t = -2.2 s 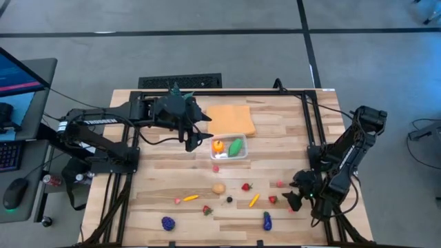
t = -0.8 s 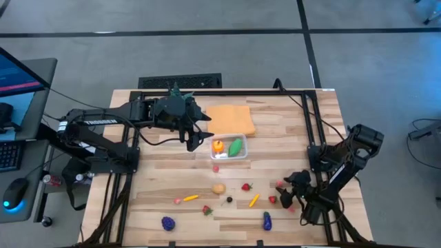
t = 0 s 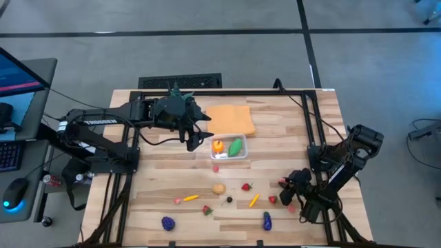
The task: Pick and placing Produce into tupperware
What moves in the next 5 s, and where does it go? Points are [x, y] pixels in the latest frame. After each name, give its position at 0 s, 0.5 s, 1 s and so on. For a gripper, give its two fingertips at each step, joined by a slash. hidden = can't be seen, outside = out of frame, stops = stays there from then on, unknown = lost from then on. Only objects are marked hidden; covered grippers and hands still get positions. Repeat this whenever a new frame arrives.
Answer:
small pink toy fruit: [282, 181] [281, 180] [281, 179] [276, 171] [260, 155] [250, 145] [238, 142] [226, 142] [225, 144] [222, 148] [220, 151]
robot's left gripper: [211, 119]/[213, 134] [211, 119]/[213, 133] [211, 119]/[213, 133] [210, 120]/[211, 134] [203, 125]/[204, 139] [198, 127]/[200, 141] [198, 127]/[199, 141] [198, 127]/[200, 141] [198, 126]/[200, 140] [192, 134]/[193, 147] [192, 144]/[194, 156]
robot's right gripper: [279, 182]/[282, 179] [280, 183]/[282, 180] [278, 181]/[280, 178] [272, 172]/[274, 169] [257, 155]/[259, 152] [247, 143]/[250, 140] [235, 143]/[237, 140] [223, 144]/[225, 141] [222, 145]/[226, 139] [234, 141]/[237, 133] [263, 134]/[268, 126]

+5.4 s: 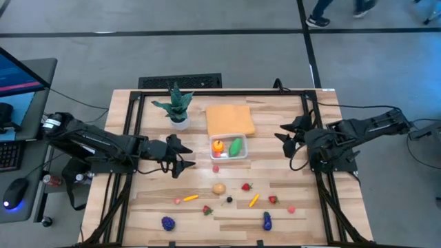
robot's left gripper: [193, 152]/[195, 163] [192, 157]/[196, 167] [205, 165]/[208, 176] [208, 163]/[212, 174] [210, 162]/[214, 173] [208, 161]/[212, 172] [208, 163]/[212, 174] [209, 163]/[212, 174] [210, 163]/[213, 174] [211, 163]/[215, 175] [213, 166]/[215, 178]
robot's right gripper: [275, 134]/[280, 127] [281, 130]/[286, 124] [283, 130]/[287, 124] [283, 131]/[287, 125] [283, 131]/[287, 125] [282, 131]/[286, 126] [282, 131]/[286, 126] [284, 142]/[287, 135] [288, 154]/[289, 147] [287, 158]/[287, 153] [287, 162]/[288, 153]

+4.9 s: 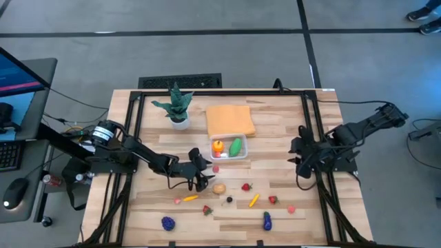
small pink toy fruit: [216, 169] [220, 174] [220, 174] [221, 174] [222, 172] [221, 157] [223, 145] [223, 141] [224, 142] stops
robot's left gripper: [212, 164]/[214, 175] [217, 166]/[220, 177] [222, 168]/[223, 179] [221, 171]/[222, 176] [225, 171]/[225, 175] [223, 155]/[224, 159] [224, 144]/[226, 147] [223, 140]/[225, 143] [228, 141]/[229, 145] [227, 139]/[230, 145] [230, 141]/[232, 149]

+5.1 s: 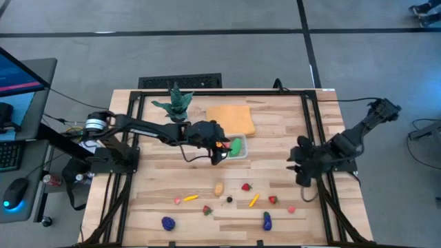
small pink toy fruit: [291, 209] [291, 209] [291, 209] [291, 209] [291, 209] [291, 209] [291, 209] [289, 206] [278, 192] [267, 168] [259, 150]
robot's left gripper: [229, 141]/[231, 149] [211, 134]/[213, 143] [206, 132]/[209, 141] [206, 131]/[209, 139] [206, 131]/[209, 139] [206, 132]/[209, 140] [206, 132]/[208, 141] [208, 133]/[210, 142] [205, 133]/[207, 142] [188, 131]/[190, 141] [181, 132]/[184, 141]
robot's right gripper: [287, 168]/[287, 162] [297, 191]/[296, 186] [302, 210]/[301, 204] [298, 213]/[298, 203] [294, 216]/[293, 205] [292, 216]/[292, 206] [291, 213]/[291, 209] [287, 210]/[288, 206] [276, 196]/[276, 192] [264, 169]/[264, 166] [258, 151]/[259, 147]

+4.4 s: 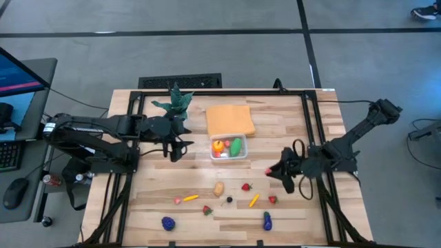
small pink toy fruit: [269, 172] [261, 153] [249, 146] [235, 147] [227, 146] [227, 149] stops
robot's left gripper: [191, 132]/[193, 141] [182, 132]/[185, 140] [181, 135]/[184, 143] [181, 136]/[184, 144] [182, 136]/[185, 144] [182, 136]/[185, 144] [182, 139]/[185, 147] [182, 159]/[182, 168] [178, 172]/[177, 181] [176, 192]/[174, 201] [178, 198]/[177, 207]
robot's right gripper: [266, 174]/[267, 170] [258, 155]/[259, 151] [247, 148]/[248, 145] [232, 151]/[233, 148] [226, 145]/[228, 143] [226, 143]/[228, 139] [225, 144]/[228, 138] [241, 141]/[242, 134] [257, 142]/[258, 136] [265, 147]/[266, 142] [272, 142]/[273, 137]

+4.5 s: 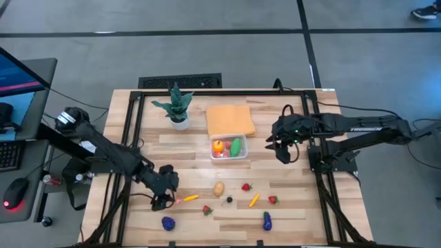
yellow toy corn: [191, 198] [191, 198] [191, 198] [191, 197] [191, 197] [191, 196] [192, 196] [193, 194] hidden hidden [227, 141]
robot's left gripper: [176, 192]/[174, 201] [178, 198]/[177, 207] [189, 188]/[189, 197] [193, 189]/[193, 198] [194, 194]/[194, 202] [192, 193]/[192, 199] [192, 194]/[192, 196] [199, 187]/[199, 188] [209, 172]/[209, 173] [220, 151]/[220, 152] [227, 140]/[227, 141]
robot's right gripper: [265, 147]/[266, 142] [272, 142]/[273, 137] [276, 148]/[276, 142] [279, 152]/[279, 146] stops

